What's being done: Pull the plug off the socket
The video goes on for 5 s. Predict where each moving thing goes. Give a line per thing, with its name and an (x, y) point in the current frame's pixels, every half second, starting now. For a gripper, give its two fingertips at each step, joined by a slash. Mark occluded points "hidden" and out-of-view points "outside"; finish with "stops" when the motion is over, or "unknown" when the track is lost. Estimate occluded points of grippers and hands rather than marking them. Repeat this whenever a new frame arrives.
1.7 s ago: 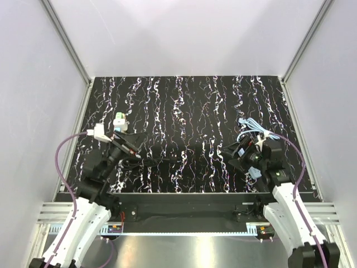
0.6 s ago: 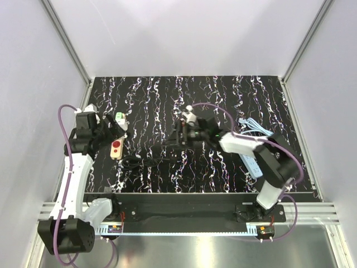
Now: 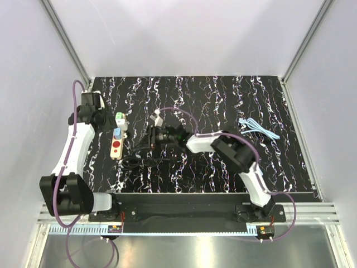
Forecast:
robot's left gripper: (100, 130)/(113, 127) (104, 131)/(115, 128) (104, 133)/(114, 130) (108, 132)/(115, 130) (110, 134)/(117, 132) (111, 131)/(119, 129) (113, 132)/(121, 130) stops
robot's right gripper: (135, 148)/(137, 149) (118, 148)/(118, 148) (117, 149)/(117, 149) stops

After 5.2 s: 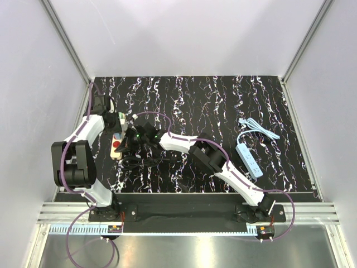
small blue plug: (117, 133) (119, 133) (120, 133) (123, 135) stops
robot's left gripper: (114, 133)/(120, 132) (117, 133)/(122, 132) (118, 133)/(124, 132) (121, 135)/(126, 134) stops
robot's right gripper: (118, 151)/(118, 151) (118, 151)/(118, 151) (120, 151)/(120, 151) (128, 151)/(131, 152) (130, 151)/(133, 152) (132, 150)/(132, 150) (123, 143)/(123, 143) (123, 147)/(123, 147) stops

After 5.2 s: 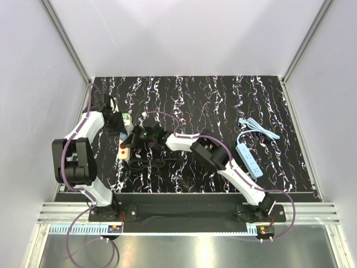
robot's left gripper: (122, 134)/(127, 133) (122, 134)/(126, 132) (122, 134)/(127, 133) (122, 135)/(127, 134) (123, 137)/(128, 135) (124, 136)/(129, 135) (122, 132)/(132, 128) (116, 138)/(124, 135) (120, 147)/(126, 142) (124, 149)/(125, 148) (125, 148)/(125, 148)
robot's right gripper: (122, 147)/(122, 147) (123, 147)/(123, 147) (123, 147)/(123, 147) (123, 148)/(123, 148) (123, 150)/(123, 150) (125, 150)/(125, 150) (130, 151)/(132, 151) (142, 150)/(157, 151) (137, 137)/(153, 138) (130, 131)/(145, 133) (129, 139)/(142, 139)

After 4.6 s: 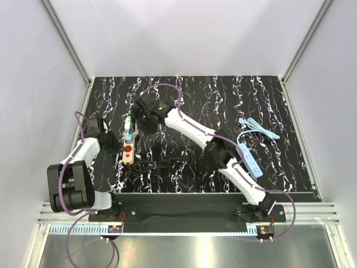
robot's right gripper: (130, 133)/(144, 134) (129, 139)/(142, 139) (126, 138)/(137, 138) (125, 138)/(133, 138) stops

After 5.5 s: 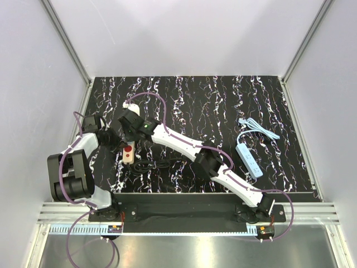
robot's left gripper: (127, 145)/(127, 145) (127, 145)/(127, 145) (127, 145)/(127, 145) (127, 145)/(127, 145) (123, 145)/(126, 142) (121, 135)/(130, 131) (121, 136)/(130, 134) (119, 134)/(130, 132) (126, 137)/(133, 136) stops
robot's right gripper: (125, 139)/(131, 137) (125, 138)/(131, 137) (125, 138)/(131, 137) (126, 139)/(132, 138) (113, 115)/(128, 113) (148, 140)/(155, 140) (135, 147)/(138, 148) (132, 152)/(132, 152) (128, 149)/(128, 149) stops

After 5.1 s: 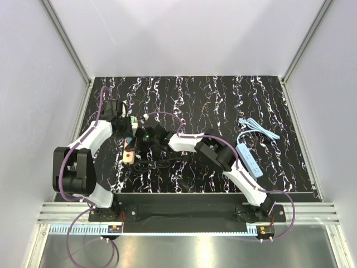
robot's right gripper: (127, 150)/(127, 150) (127, 150)/(127, 150) (126, 150)/(126, 150) (127, 150)/(127, 150) (126, 150)/(126, 150) (127, 149)/(127, 149) (129, 149)/(129, 149) (129, 148)/(129, 148) (128, 151)/(128, 151) (133, 148)/(133, 148) (135, 147)/(135, 147)

